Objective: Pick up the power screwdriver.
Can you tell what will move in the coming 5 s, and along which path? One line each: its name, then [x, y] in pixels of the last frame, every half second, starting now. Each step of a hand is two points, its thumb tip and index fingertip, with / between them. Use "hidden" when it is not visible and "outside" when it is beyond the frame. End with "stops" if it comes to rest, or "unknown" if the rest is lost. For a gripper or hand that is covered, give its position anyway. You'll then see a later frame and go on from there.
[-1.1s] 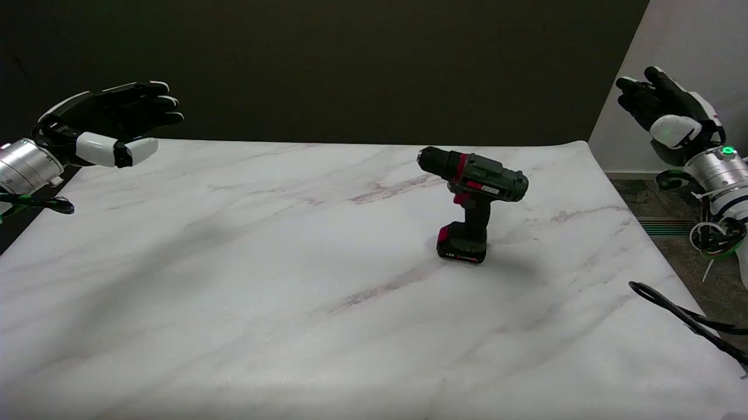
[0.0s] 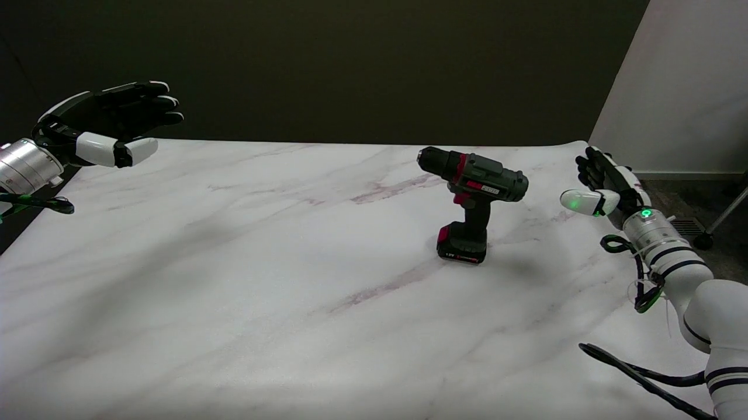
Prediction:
right robot hand: [563, 198]/[589, 150] [548, 208]/[569, 160] [536, 213]/[553, 171] [521, 215]/[535, 174] [506, 217]/[521, 177] [492, 220]/[507, 179] [475, 218]/[490, 178] [460, 216]/[474, 177] [448, 213]/[456, 182] [441, 208]/[444, 189] [440, 205]/[446, 188]

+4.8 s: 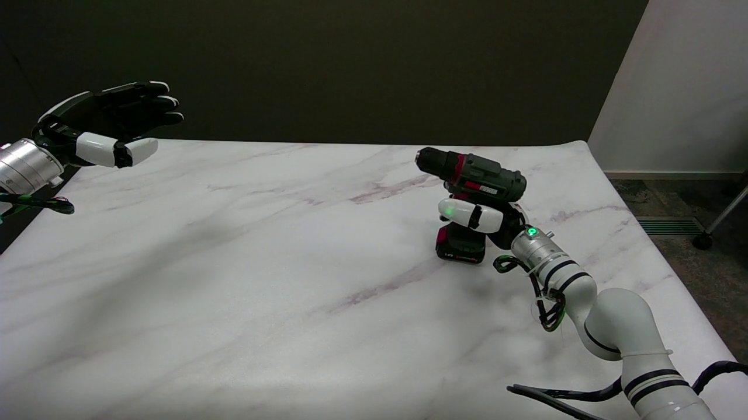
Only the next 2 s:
robot's hand: [452, 209] [456, 211] [464, 213] [473, 214] [474, 213]

